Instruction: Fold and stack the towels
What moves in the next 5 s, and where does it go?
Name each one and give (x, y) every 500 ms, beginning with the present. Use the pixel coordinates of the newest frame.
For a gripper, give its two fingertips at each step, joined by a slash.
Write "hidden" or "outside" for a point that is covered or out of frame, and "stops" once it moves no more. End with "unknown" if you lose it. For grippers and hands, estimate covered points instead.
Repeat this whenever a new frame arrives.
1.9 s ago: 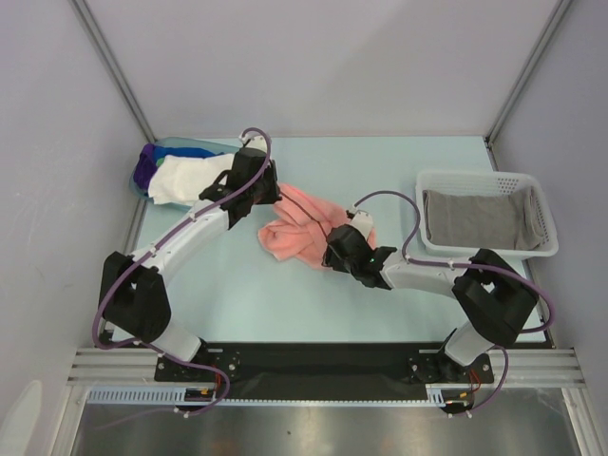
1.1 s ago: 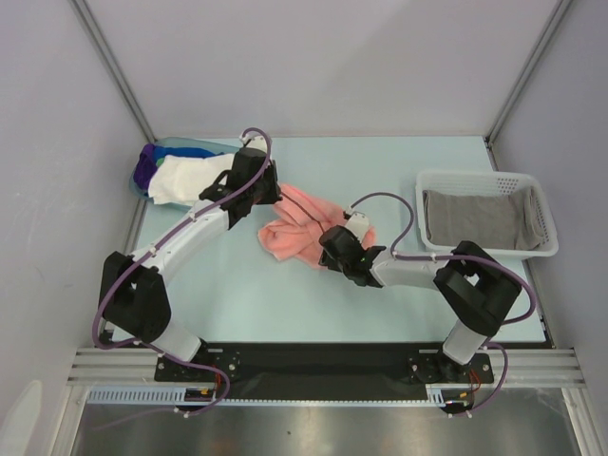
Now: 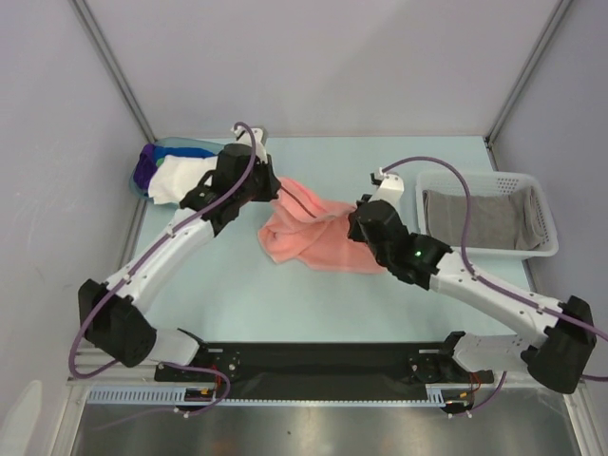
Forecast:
pink towel: (319, 231) (326, 223) (322, 200) (321, 180) (317, 182) (317, 180) (317, 183) (314, 199) (313, 216) (313, 213) (313, 209)
robot's left gripper: (280, 184)/(280, 184) (283, 162)/(283, 162) (238, 127)/(238, 127) (220, 95)/(220, 95) (244, 61)/(244, 61) (275, 67)/(275, 67) (272, 84)/(272, 84) (271, 119)/(271, 119) (269, 160)/(269, 160) (268, 134)/(268, 134) (268, 130)/(268, 130)
robot's right gripper: (351, 216)/(351, 216) (379, 172)/(379, 172) (406, 143)/(406, 143) (443, 108)/(443, 108) (401, 86)/(401, 86) (391, 73)/(391, 73) (385, 84)/(385, 84) (376, 135)/(376, 135) (376, 178)/(376, 178) (374, 163)/(374, 163) (370, 149)/(370, 149)

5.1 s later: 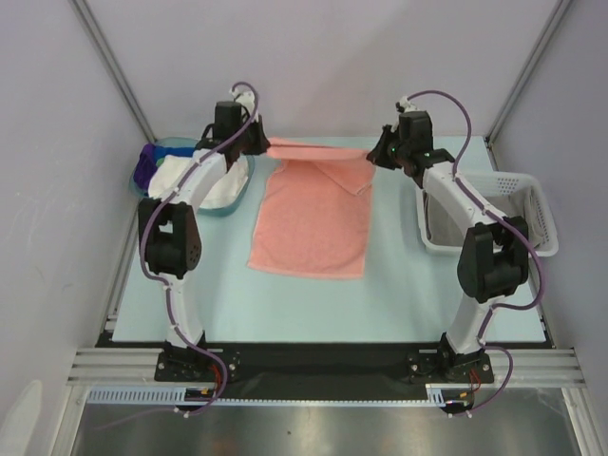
pink towel: (313, 209) (314, 207) (315, 193) (315, 193) (315, 194) (314, 201) (313, 215) (313, 216) (313, 218) (313, 223) (313, 225)
robot's left gripper: (268, 144)/(268, 144) (269, 139)/(269, 139) (271, 102)/(271, 102) (274, 108)/(274, 108) (275, 116)/(275, 116) (275, 127)/(275, 127) (269, 156)/(270, 156) (268, 185)/(270, 184) (262, 201)/(264, 201) (260, 215)/(262, 215) (260, 226)/(263, 226)
robot's right gripper: (370, 157)/(370, 157) (374, 144)/(374, 144) (373, 117)/(373, 117) (377, 117)/(377, 117) (377, 110)/(377, 110) (373, 123)/(373, 123) (367, 160)/(367, 160) (365, 201)/(365, 201) (363, 217)/(363, 217) (360, 236)/(360, 236) (359, 239)/(359, 239)

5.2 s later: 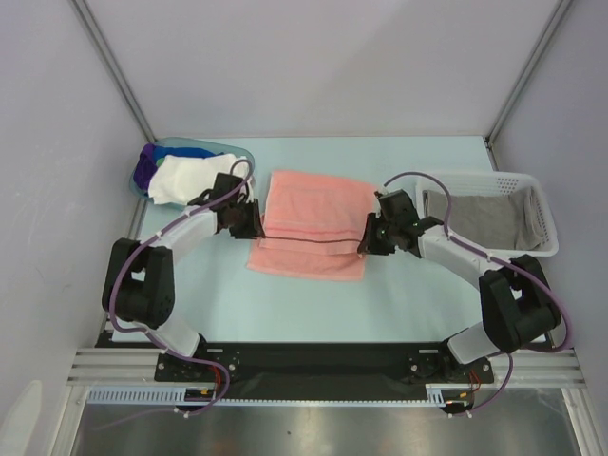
robot's left gripper: (258, 237)/(264, 236) (256, 239)/(262, 237) (257, 237)/(263, 236) (260, 243)/(266, 241) (262, 241)/(263, 241) (264, 239)/(264, 239) (265, 239)/(265, 239) (266, 233)/(266, 233) (266, 224)/(266, 224) (262, 214)/(262, 214) (256, 211)/(256, 211)
robot's right gripper: (359, 250)/(361, 251) (367, 257)/(378, 259) (370, 252)/(381, 255) (369, 252)/(380, 255) (370, 251)/(379, 254) (367, 254)/(378, 257) (366, 252)/(375, 256) (369, 254)/(372, 255) (374, 249)/(376, 250) (368, 235)/(370, 236) (363, 242)/(365, 242)

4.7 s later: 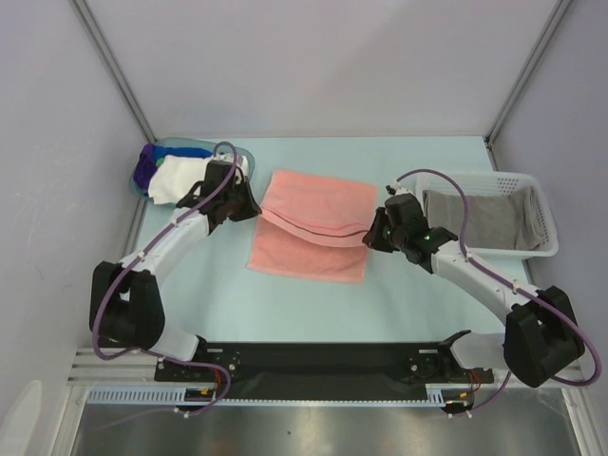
pink towel: (313, 226) (313, 228) (313, 227) (314, 233) (314, 236) (315, 238) (314, 239) (312, 239) (312, 239) (313, 240) (317, 237)
robot's left gripper: (259, 211)/(259, 211) (253, 215)/(253, 215) (254, 207)/(254, 207) (253, 235)/(253, 235) (252, 255)/(252, 255) (251, 263)/(251, 263) (247, 262)/(247, 262) (240, 263)/(245, 261) (238, 265)/(246, 263) (245, 261)/(245, 261) (252, 254)/(252, 254)
robot's right gripper: (365, 239)/(367, 239) (365, 244)/(367, 244) (367, 227)/(369, 227) (360, 264)/(362, 264) (360, 278)/(362, 278) (361, 285)/(363, 285) (360, 283)/(366, 283) (357, 286)/(370, 288) (347, 283)/(362, 284) (348, 281)/(352, 281) (362, 269)/(363, 270)

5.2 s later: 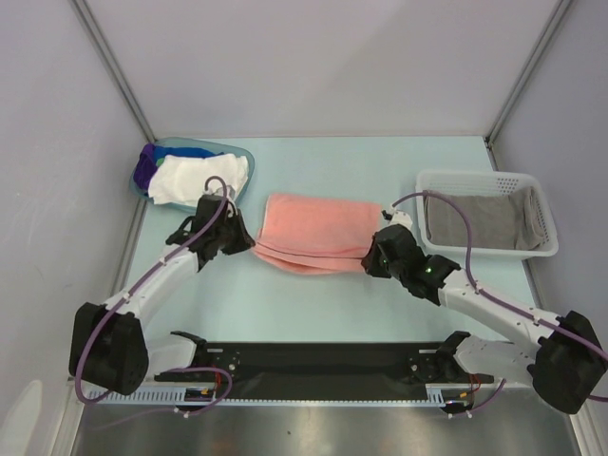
pink towel: (318, 235) (320, 254) (320, 255) (321, 254) (324, 249) (335, 233) (336, 222) (338, 207) (331, 238) (328, 254) (328, 254)
robot's left gripper: (253, 243)/(253, 243) (255, 283)/(255, 283) (250, 285)/(260, 282) (262, 279)/(265, 278) (269, 254)/(269, 254) (273, 196)/(273, 196) (276, 179)/(276, 179) (275, 165)/(275, 165) (264, 269)/(268, 268) (259, 238)/(267, 234) (270, 202)/(279, 199)
robot's right gripper: (364, 262)/(365, 262) (369, 294)/(376, 295) (367, 296)/(382, 298) (357, 288)/(371, 290) (373, 269)/(374, 270) (388, 210)/(389, 210) (393, 196)/(394, 196) (397, 178)/(398, 178) (375, 284)/(386, 287) (375, 263)/(391, 268) (379, 221)/(395, 225)

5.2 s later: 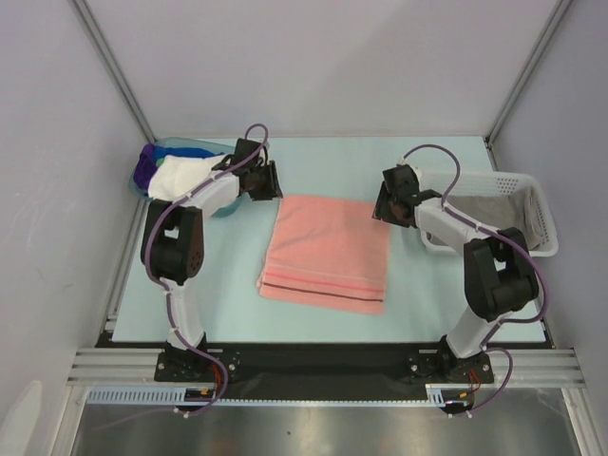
pink towel: (328, 254) (328, 254) (328, 254) (328, 252) (328, 250) (328, 248) (328, 248) (327, 247) (326, 244) stops
robot's left gripper: (273, 198)/(282, 196) (276, 201)/(284, 200) (283, 203)/(286, 202) (287, 193)/(287, 193) (288, 185)/(292, 184) (284, 188)/(292, 187) (282, 193)/(291, 192) (284, 191)/(290, 191) (290, 189)/(290, 189) stops
robot's right gripper: (378, 215)/(394, 219) (381, 213)/(397, 217) (384, 214)/(400, 218) (382, 209)/(395, 213) (381, 207)/(394, 210) (381, 209)/(397, 212) (380, 208)/(394, 211) (380, 207)/(387, 208) (382, 205)/(383, 205) stops

